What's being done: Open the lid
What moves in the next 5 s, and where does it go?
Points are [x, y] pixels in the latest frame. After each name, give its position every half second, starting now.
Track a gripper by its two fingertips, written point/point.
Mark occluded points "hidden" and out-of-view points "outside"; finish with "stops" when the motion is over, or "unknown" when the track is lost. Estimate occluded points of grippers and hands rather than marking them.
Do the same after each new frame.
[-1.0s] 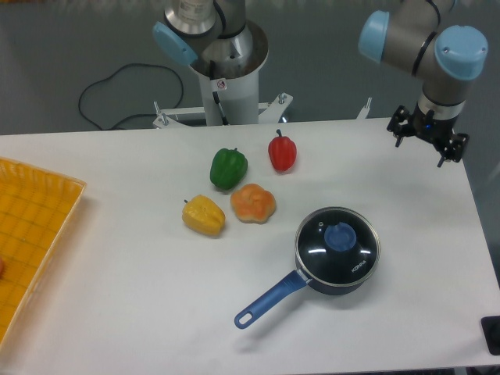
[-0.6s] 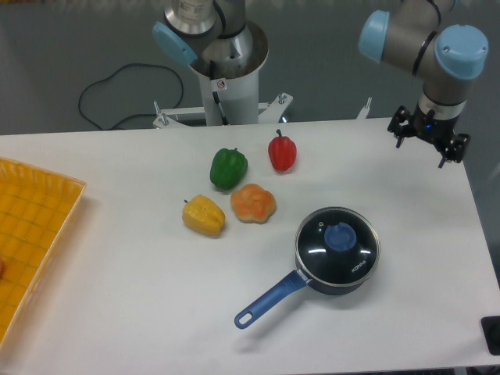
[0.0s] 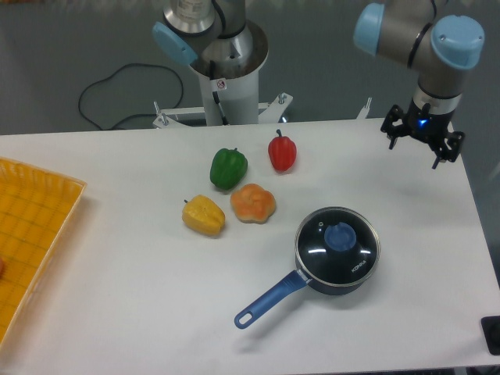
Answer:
gripper: [434, 164]/[394, 146] [414, 169]/[372, 154] [390, 180]/[347, 169] [372, 182]/[329, 177] [352, 201]/[309, 200] [350, 216]/[306, 218] [356, 225]/[311, 227] [365, 226]/[320, 230] [366, 231]/[322, 234] [369, 236]/[325, 239] [369, 238]/[325, 241]

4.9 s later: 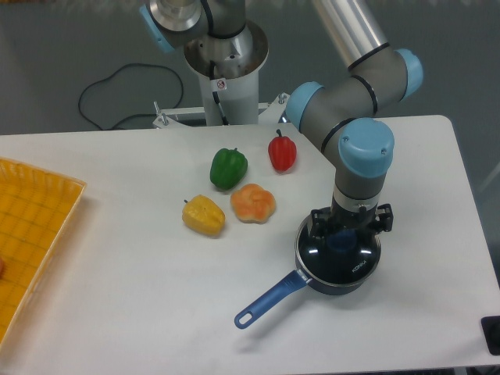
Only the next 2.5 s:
gripper: [369, 237]/[325, 241] [364, 239]/[327, 242] [360, 241]/[327, 243] [357, 240]/[328, 242] [356, 240]/[329, 242] [360, 228]/[332, 230]

